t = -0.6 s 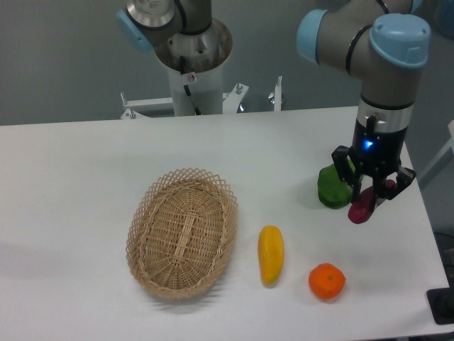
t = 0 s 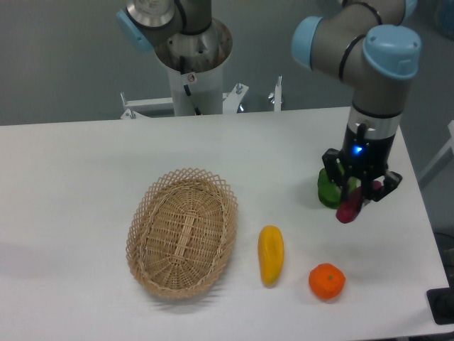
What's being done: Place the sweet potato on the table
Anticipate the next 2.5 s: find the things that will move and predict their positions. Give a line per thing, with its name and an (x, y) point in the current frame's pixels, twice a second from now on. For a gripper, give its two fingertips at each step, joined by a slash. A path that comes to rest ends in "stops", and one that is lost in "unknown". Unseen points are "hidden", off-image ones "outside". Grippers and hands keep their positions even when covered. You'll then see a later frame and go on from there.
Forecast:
purple sweet potato: (357, 201) (321, 200) (292, 199) (280, 201) (286, 209) (291, 215)
gripper: (360, 209)/(348, 203) (316, 205)/(307, 199) (292, 203)/(283, 198) (275, 201)/(267, 195) (297, 206)/(266, 186) (361, 223)/(317, 209)

